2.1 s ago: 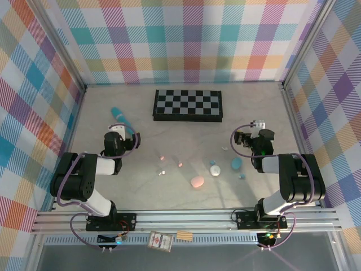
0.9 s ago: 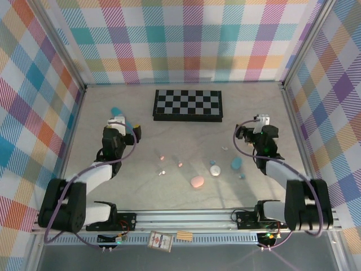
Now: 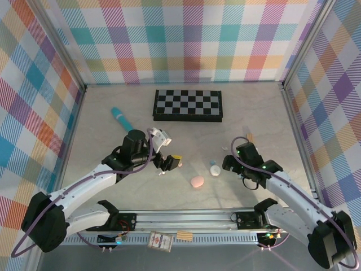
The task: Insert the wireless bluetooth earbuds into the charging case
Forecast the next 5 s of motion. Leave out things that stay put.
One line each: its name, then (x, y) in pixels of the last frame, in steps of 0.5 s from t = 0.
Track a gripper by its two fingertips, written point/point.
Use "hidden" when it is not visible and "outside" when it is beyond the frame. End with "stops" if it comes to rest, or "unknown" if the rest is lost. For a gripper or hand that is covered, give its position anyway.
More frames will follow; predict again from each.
blue charging case: hidden hidden hidden hidden hidden (210, 147) (198, 153) (191, 161) stops
robot's left gripper: (169, 142)/(181, 157) (172, 144)/(183, 160) (174, 146)/(184, 162) (174, 146)/(184, 163) (174, 146)/(184, 163) (178, 150)/(185, 167) (188, 155)/(190, 170) (192, 161)/(190, 172) (192, 162)/(191, 170) stops
robot's right gripper: (227, 163)/(246, 169) (229, 167)/(241, 171) (230, 166)/(242, 169) (231, 165)/(239, 167) (222, 160)/(229, 160) (206, 153)/(211, 150) (199, 162)/(200, 156) (193, 169)/(194, 163) stops

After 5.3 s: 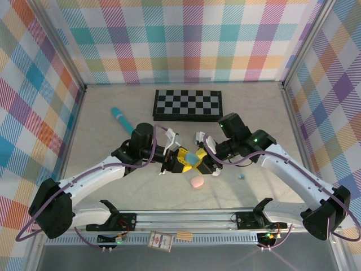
blue charging case: (192, 160) (191, 160) (191, 160) (192, 158) (192, 157) (192, 154) (190, 147) (190, 144) (190, 143) (190, 143) (186, 143)
robot's left gripper: (193, 160)/(192, 166) (193, 160)/(192, 167) (193, 159)/(192, 167) (193, 160)/(192, 166) (193, 156)/(193, 163) (193, 158)/(192, 165) (190, 149)/(191, 156) (189, 146)/(191, 153) stops
robot's right gripper: (194, 169)/(194, 160) (194, 168)/(195, 161) (194, 168)/(194, 162) (194, 168)/(195, 159) (196, 161)/(199, 151) (197, 153)/(204, 138) (215, 133)/(229, 124) (233, 154)/(246, 161) (236, 169)/(245, 179) (236, 169)/(244, 177) (238, 160)/(247, 166)

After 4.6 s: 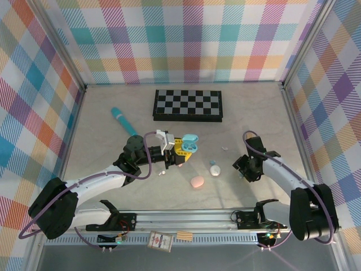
blue charging case: (190, 143) (185, 143) (179, 143) (173, 143) (174, 144) (173, 144) (174, 143) stops
robot's left gripper: (189, 146)/(191, 153) (188, 145)/(190, 152) (176, 142)/(179, 149) (172, 144)/(176, 151) (172, 145)/(176, 152) (172, 146)/(175, 152) (173, 145)/(176, 151) stops
robot's right gripper: (236, 168)/(244, 175) (238, 159)/(249, 164) (230, 154)/(241, 151) (232, 168)/(242, 163) (236, 173)/(243, 169) (236, 173)/(243, 170) (233, 172)/(244, 172) (232, 174)/(242, 177) (233, 170)/(243, 173) (231, 172)/(241, 175) (224, 167)/(234, 172)

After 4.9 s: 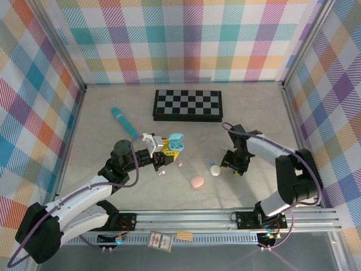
blue earbud: (236, 172) (235, 172) (232, 172) (230, 173) (231, 173) (230, 175) (229, 177) (228, 177) (228, 177) hidden hidden
robot's right gripper: (224, 169)/(234, 173) (224, 162)/(236, 168) (223, 166)/(234, 172) (225, 167)/(236, 173) (221, 163)/(231, 167) (223, 172)/(231, 176) (224, 174)/(230, 177) (223, 173)/(228, 176) (223, 175)/(226, 177) (225, 174)/(228, 176) (234, 168)/(238, 169)

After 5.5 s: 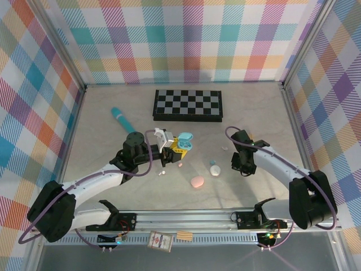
blue charging case: (185, 142) (190, 140) (193, 141) (195, 143) (195, 144) (195, 143) (195, 143) (195, 142) stops
robot's left gripper: (184, 144)/(186, 150) (189, 143)/(191, 149) (193, 144)/(194, 151) (194, 146)/(196, 153) (195, 147)/(196, 154) (195, 147)/(196, 153) (195, 146)/(196, 153) (195, 145)/(196, 152) stops
robot's right gripper: (237, 168)/(241, 169) (226, 155)/(231, 155) (208, 144)/(211, 142) (199, 145)/(202, 143) (198, 145)/(201, 144) (197, 145)/(200, 143) (197, 145)/(199, 143) (198, 145)/(202, 143) (196, 142)/(202, 140) (196, 140)/(202, 139) (198, 139)/(204, 138)

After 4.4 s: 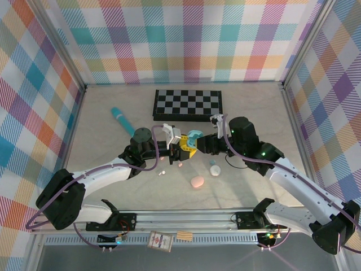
blue charging case: (195, 139) (195, 139) (195, 141) (190, 135) (181, 131) (174, 129) (166, 127) (156, 125) (157, 126) stops
blue earbud: (195, 143) (196, 142) hidden (159, 173) stops
robot's left gripper: (195, 143)/(196, 150) (195, 143)/(196, 150) (195, 144)/(196, 151) (190, 138)/(193, 144) (179, 134)/(183, 138) (176, 132)/(180, 137) (164, 130)/(169, 135) (155, 128)/(160, 132) (155, 130)/(160, 134) (157, 131)/(162, 135) (158, 132)/(162, 136)
robot's right gripper: (196, 141)/(202, 139) (197, 140)/(203, 139) (199, 138)/(204, 137) (201, 144)/(212, 141) (207, 145)/(218, 143) (212, 153)/(222, 156) (210, 158)/(219, 156) (208, 163)/(214, 159) (210, 162)/(213, 160) (212, 158)/(215, 157) (211, 154)/(216, 152)

